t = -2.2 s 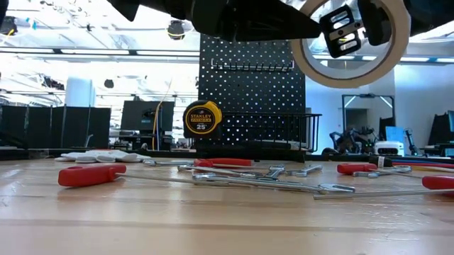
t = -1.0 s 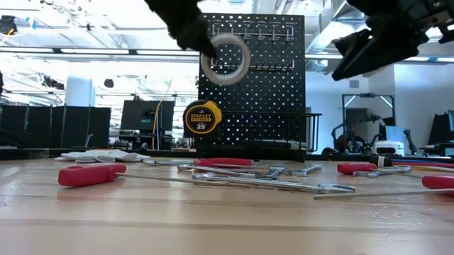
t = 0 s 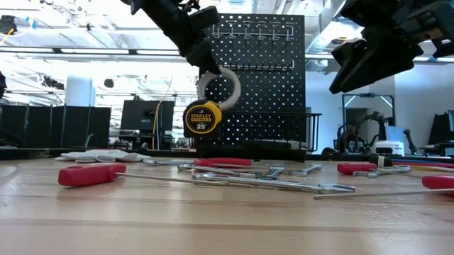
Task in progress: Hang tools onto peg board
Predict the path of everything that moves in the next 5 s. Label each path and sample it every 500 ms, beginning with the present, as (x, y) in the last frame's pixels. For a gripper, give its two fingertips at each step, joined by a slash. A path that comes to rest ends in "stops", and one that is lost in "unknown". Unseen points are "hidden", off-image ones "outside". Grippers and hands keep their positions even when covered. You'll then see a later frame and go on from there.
masking tape roll: (219, 89) (226, 133) (227, 143) stops
silver combination wrench: (177, 163) (177, 163) (177, 163) (177, 163) (177, 163) (177, 163) (173, 163) (167, 164) stops
robot's left gripper: (216, 70)/(218, 74) (210, 63)/(214, 70) (176, 69)/(179, 76) (137, 120)/(143, 123) (149, 138)/(152, 144) (154, 161)/(158, 168) (153, 168)/(154, 170) (153, 138)/(153, 138) (131, 144)/(125, 150) (152, 140)/(149, 146) (132, 162)/(130, 166)
robot's right gripper: (342, 89)/(332, 90) (343, 90)/(333, 91) (325, 78)/(315, 80) (286, 115)/(274, 112) (298, 105)/(285, 103) (300, 107)/(287, 105) (300, 107)/(287, 105) (294, 109)/(282, 106) stops

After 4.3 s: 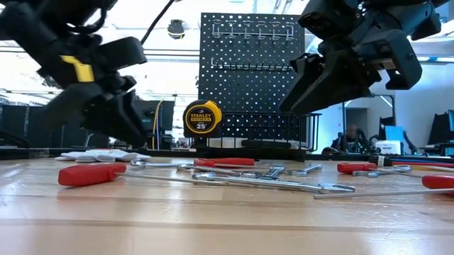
silver combination wrench: (167, 164) (167, 164) (167, 164) (167, 162) (167, 160) (167, 160) (166, 159) (167, 160) (180, 150) (215, 109) hidden
silver combination wrench: (219, 171) (219, 171) (219, 171) (218, 171) (217, 171) (217, 171) (217, 171) (220, 171) (231, 171) (238, 171) (238, 171)
red T-handle hex key: (225, 164) (225, 164) (225, 164) (225, 164) (225, 164) (225, 164) (225, 164) (226, 163) (231, 163) stops
small silver wrench: (272, 173) (272, 173) (272, 173) (272, 173) (272, 173) (272, 173) (272, 173) (273, 173) (278, 173) (287, 174) (287, 174)
robot's left gripper: (148, 139)/(143, 145) (138, 156)/(135, 161) (135, 159)/(133, 164) (141, 154)/(141, 155) (129, 165)/(129, 165) (124, 166)/(124, 166) (124, 166)/(124, 166) (125, 164)/(125, 164) (124, 151)/(124, 151) (124, 122)/(124, 122) (186, 32)/(185, 31)
robot's right gripper: (295, 111)/(282, 108) (295, 111)/(282, 109) (295, 111)/(282, 109) (295, 112)/(283, 109) (293, 110)/(281, 107) (223, 103)/(219, 106) (175, 148)/(179, 146) (182, 163)/(185, 162) (191, 158)/(192, 158) (211, 85)/(211, 86) outside

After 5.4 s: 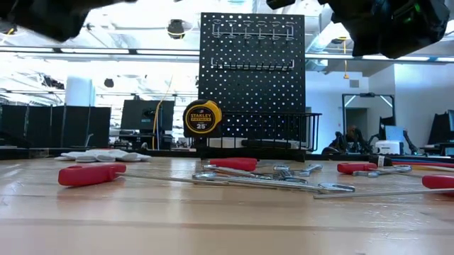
silver combination wrench: hidden hidden hidden hidden hidden hidden (255, 1) (238, 11) (217, 45) (213, 77) (213, 78)
robot's left gripper: outside outside outside outside outside outside outside outside (216, 58)/(217, 58) (219, 79)/(219, 78) (218, 77)/(218, 77)
robot's right gripper: outside outside outside outside outside outside outside/(274, 9) outside/(305, 5) (309, 2)/(302, 11) stops

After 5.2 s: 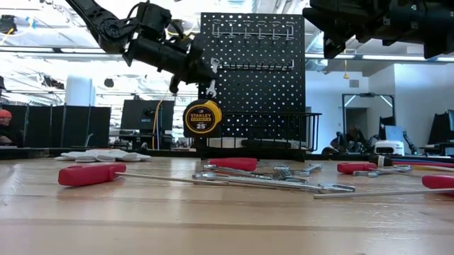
silver combination wrench: (238, 171) (238, 171) (238, 171) (238, 171) (238, 171) (236, 171) (224, 171) (205, 169) (197, 169) (195, 169) (214, 140)
robot's left gripper: (215, 80)/(216, 79) (212, 83)/(215, 80) (202, 81)/(207, 76) (186, 71)/(189, 69) (158, 91)/(161, 89) (172, 113)/(175, 114) (173, 112)/(176, 113) (173, 112)/(176, 113) (173, 112)/(176, 113) (173, 113)/(175, 113) (170, 109)/(173, 110)
robot's right gripper: (309, 5)/(302, 14) (309, 5)/(302, 14) (309, 6)/(302, 15) (310, 5)/(303, 14) (268, 41)/(262, 48) (227, 143)/(230, 145) (227, 193)/(229, 190) (208, 182)/(207, 181) (189, 167)/(190, 166) (177, 201)/(180, 198) (195, 173)/(196, 172)

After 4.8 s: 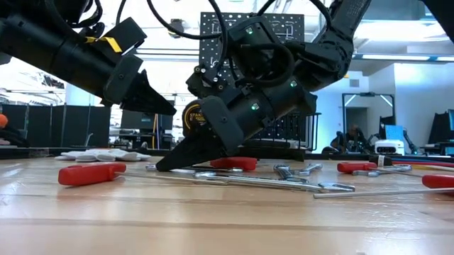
silver combination wrench: (194, 169) (244, 97) (285, 33) (302, 1) hidden hidden (231, 139) (189, 155) (147, 172) (147, 172) (139, 172)
red T-handle hex key: (121, 176) (121, 176) (121, 176) (121, 176) (121, 176) (121, 176) (121, 176) (116, 176) (112, 176) (112, 176) (91, 175)
long silver wrench: (274, 183) (274, 183) (274, 183) (274, 183) (274, 183) (274, 183) (274, 183) (279, 183) (285, 183) stops
small silver wrench: (306, 171) (315, 171) (320, 171) stops
robot's left gripper: (172, 112)/(175, 113) (175, 99)/(178, 100) (239, 51)/(244, 53) outside outside outside outside (242, 43)/(252, 51) (147, 40)/(157, 44) (142, 41)/(152, 46) (142, 41)/(152, 45)
robot's right gripper: (180, 195)/(180, 194) (229, 110)/(229, 111) outside outside outside outside outside (261, 31)/(260, 33) (225, 88)/(204, 99) (183, 170)/(160, 166) (186, 196)/(183, 196)

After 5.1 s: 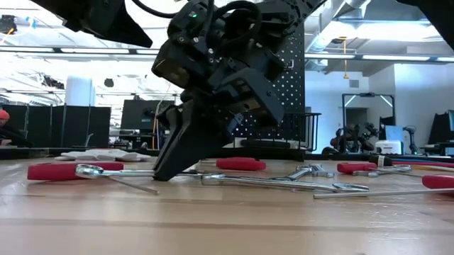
silver combination wrench: (138, 172) (209, 115) (254, 59) hidden hidden hidden hidden hidden hidden hidden hidden
red T-handle hex key: (86, 175) (134, 171) (163, 168) stops
robot's left gripper: (142, 41)/(151, 45) (138, 36)/(148, 40) (146, 33)/(157, 35) (182, 76)/(183, 82) outside outside outside outside outside outside outside
robot's right gripper: (188, 202)/(185, 201) (248, 146)/(247, 146) (264, 37)/(264, 38) outside outside outside outside outside outside outside outside/(245, 0)

